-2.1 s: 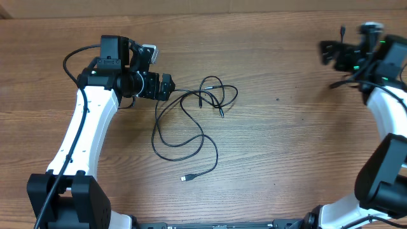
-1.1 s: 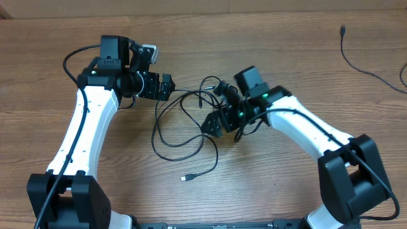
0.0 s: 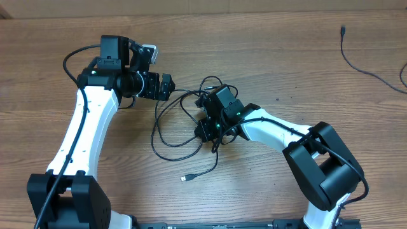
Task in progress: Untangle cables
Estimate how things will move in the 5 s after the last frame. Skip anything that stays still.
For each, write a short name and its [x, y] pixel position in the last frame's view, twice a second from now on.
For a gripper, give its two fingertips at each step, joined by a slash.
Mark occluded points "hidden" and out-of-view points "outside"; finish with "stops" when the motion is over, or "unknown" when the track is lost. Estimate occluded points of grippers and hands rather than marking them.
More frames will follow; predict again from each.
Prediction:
black cable with silver tag: [196, 109] [208, 108] [244, 95] [274, 76] [284, 73] [271, 70] [262, 73] [254, 76] [247, 79] [266, 79] [286, 79]
plain black USB cable: [192, 128] [201, 126] [223, 120] [235, 114] [261, 114] [268, 114] [268, 115] [268, 115] [268, 115] [271, 115] [274, 115]
robot's left gripper: [146, 82]/[174, 86] [146, 82]/[174, 86] [146, 82]/[174, 86] [146, 82]/[174, 86] [146, 82]/[174, 86] [146, 82]/[174, 86] [146, 82]/[174, 86] [146, 82]/[174, 86] [146, 82]/[174, 86] [146, 81]/[174, 85] [184, 90]/[207, 98]
robot's right gripper: [198, 133]/[198, 133] [212, 115]/[212, 115] [269, 64]/[269, 64] [312, 19]/[312, 19] outside outside outside outside outside outside outside

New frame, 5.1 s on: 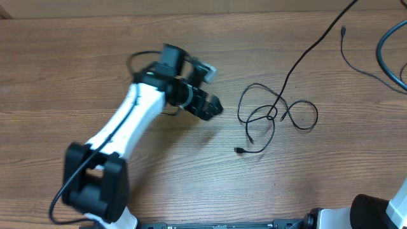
black cable with silver tag: [290, 80] [300, 77] [310, 74] [316, 74] [316, 74] [317, 74] [315, 66] [309, 55] [364, 80] [384, 91] [377, 99]
plain black USB cable: [275, 114] [276, 114] [278, 114] [280, 114] [280, 114] [280, 114] [253, 92] [212, 66] [196, 59] stops
robot's left gripper: [198, 97]/[219, 108] [226, 103]/[240, 123] [239, 101]/[244, 129] [254, 109]/[253, 137] [256, 115]/[255, 134] [256, 123]/[256, 126] [236, 100]/[236, 100] [183, 86]/[183, 86] [182, 86]/[186, 87] [175, 83]/[200, 87] [175, 83]/[200, 87]

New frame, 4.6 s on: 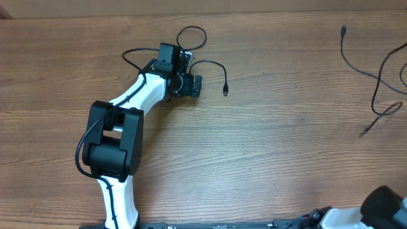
black cable with silver tag: [384, 92] [376, 101] [366, 96] [360, 80] stops
robot's right gripper: outside outside outside outside [358, 43]/[384, 54] [318, 76]/[345, 83] [313, 96]/[340, 102] [330, 104]/[359, 113] [353, 101]/[377, 118] [326, 80]/[348, 91] [309, 85]/[336, 90]

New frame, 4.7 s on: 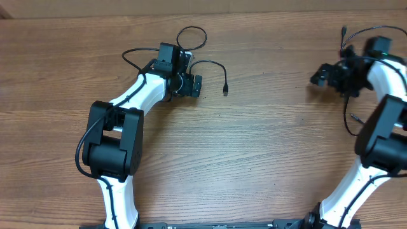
black cable with silver tag: [360, 80] [362, 80] [365, 80] [367, 81] stops
plain black USB cable: [195, 59] [195, 59] [195, 59] [195, 59] [195, 59] [194, 59] [191, 60] [186, 62] [182, 63] stops
robot's left gripper: [175, 83]/[200, 87] [175, 83]/[200, 87] [175, 83]/[200, 87] [175, 83]/[200, 87] [175, 83]/[200, 87] [173, 81]/[198, 85] [146, 61]/[166, 55] [134, 56]/[146, 48] [101, 85]/[120, 71] [97, 86]/[118, 73] [97, 86]/[118, 73]
robot's right gripper: [311, 80]/[335, 87] [317, 90]/[345, 96] [345, 98]/[374, 108] [346, 93]/[371, 105] [311, 60]/[338, 64] [257, 59]/[282, 54] [230, 64]/[254, 56] [215, 73]/[238, 61] [177, 85]/[195, 65] [152, 97]/[164, 74] [154, 102]/[164, 84]

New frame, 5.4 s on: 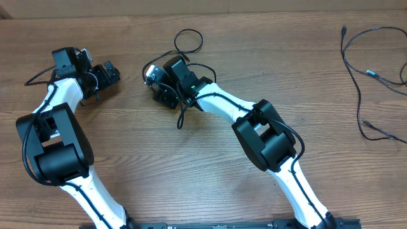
plain black USB cable: [181, 64] [207, 58] [234, 53] [256, 49] stops
robot's right gripper: [156, 97]/[161, 89] [164, 90]/[164, 90] [226, 70]/[226, 70] [345, 41]/[345, 41] [339, 24]/[363, 27] [277, 52]/[298, 42] [247, 76]/[262, 66] [244, 84]/[256, 75] [252, 98]/[263, 89] [250, 78]/[264, 64] [249, 74]/[264, 60]

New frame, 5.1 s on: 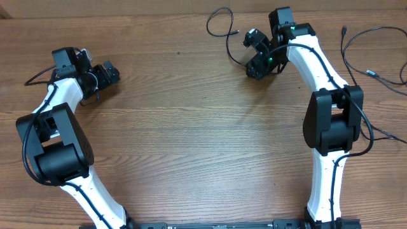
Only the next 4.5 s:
plain black USB cable: [257, 47] [256, 50] [256, 52] [266, 58] [306, 62] [356, 93] [402, 149] [399, 139] [403, 165] [401, 123]
robot's right gripper: [249, 73]/[264, 59] [246, 76]/[260, 62] [253, 71]/[253, 71] [270, 77]/[270, 77] [336, 27]/[336, 27] outside outside outside outside outside

